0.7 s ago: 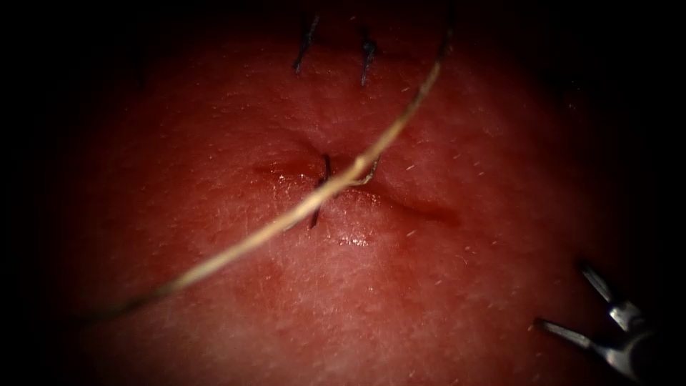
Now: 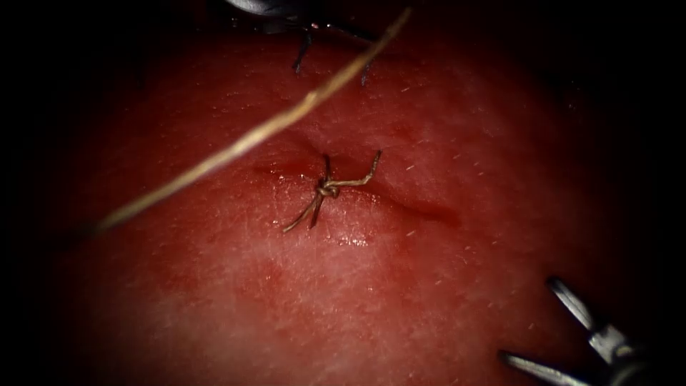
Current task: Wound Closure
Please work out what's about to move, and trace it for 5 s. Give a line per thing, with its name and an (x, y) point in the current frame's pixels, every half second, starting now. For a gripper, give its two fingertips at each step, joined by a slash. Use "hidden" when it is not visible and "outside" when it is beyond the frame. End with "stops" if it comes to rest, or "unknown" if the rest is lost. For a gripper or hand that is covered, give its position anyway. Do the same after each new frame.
tan suture thread with curved needle: (268, 129) (276, 142) (279, 160) (292, 174) (294, 174) (293, 187) (298, 196) (296, 90) (306, 50) (319, 93) (311, 113)
left gripper: (359, 0)/(377, 41) (237, 58)/(270, 156) (177, 94)/(219, 224) (176, 94)/(216, 223) (182, 99)/(217, 221) (184, 99)/(220, 222) (182, 99)/(220, 220) (179, 99)/(217, 218) (176, 99)/(212, 217) (164, 99)/(196, 218) (139, 98)/(165, 220)
right gripper: (551, 280)/(501, 356) (485, 105)/(420, 255) (341, 0)/(248, 145) (401, 0)/(331, 168) (456, 0)/(403, 184) (353, 21)/(317, 204) (298, 71)/(293, 235) outside outside outside outside

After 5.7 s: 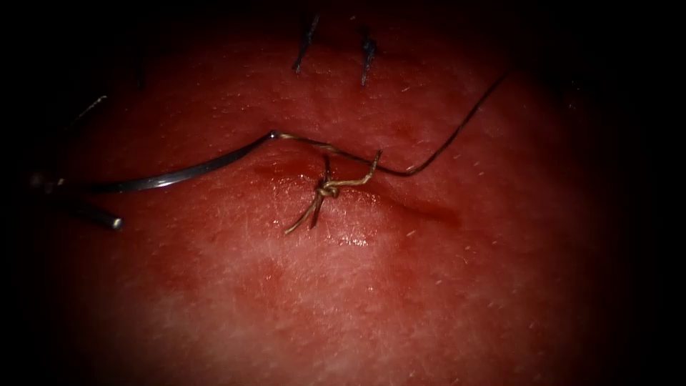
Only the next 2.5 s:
left gripper: (105, 98)/(120, 223) (105, 93)/(122, 221) (105, 89)/(124, 218) (129, 100)/(146, 231) (159, 115)/(173, 247) (190, 130)/(200, 263)

